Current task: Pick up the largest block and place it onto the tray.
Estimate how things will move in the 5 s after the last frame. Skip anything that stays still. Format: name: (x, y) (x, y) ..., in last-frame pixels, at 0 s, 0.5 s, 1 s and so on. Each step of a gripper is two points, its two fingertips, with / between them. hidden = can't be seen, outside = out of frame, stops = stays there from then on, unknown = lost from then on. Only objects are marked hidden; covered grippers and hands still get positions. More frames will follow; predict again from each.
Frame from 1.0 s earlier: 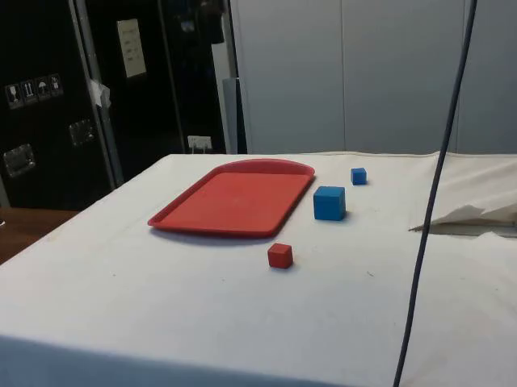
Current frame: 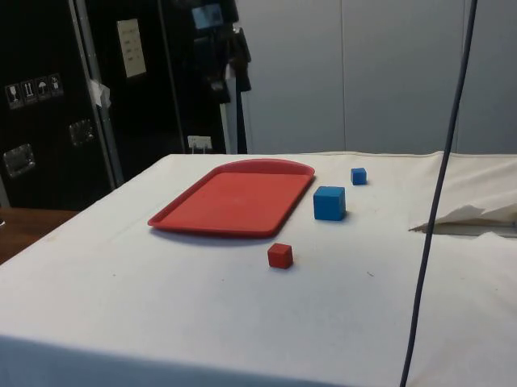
large blue cube: (330, 203) (330, 203) (330, 203) (330, 203) (330, 203) (330, 203) (330, 203) (330, 199) (327, 189) (322, 168) (310, 152)
black robot gripper: (223, 100)/(244, 89) (251, 116)/(269, 102) (277, 136)/(291, 121) (299, 161)/(311, 144) (314, 183)/(325, 163) (320, 196)/(331, 176) (324, 202)/(334, 184) (327, 202)/(334, 187) (324, 192)/(330, 176) (319, 170)/(326, 155) (306, 153)/(313, 140)

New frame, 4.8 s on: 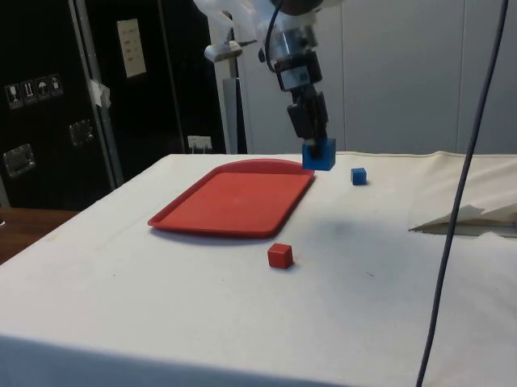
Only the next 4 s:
large blue cube: (319, 154) (296, 149) (273, 143) (251, 152) (238, 167) (234, 183) (231, 192) stops
black robot gripper: (316, 156)/(322, 142) (292, 150)/(300, 137) (268, 144)/(278, 131) (245, 154)/(256, 141) (232, 168)/(244, 155) (228, 184)/(239, 171) (223, 190)/(239, 175) (217, 181)/(238, 166) (212, 160)/(233, 148)

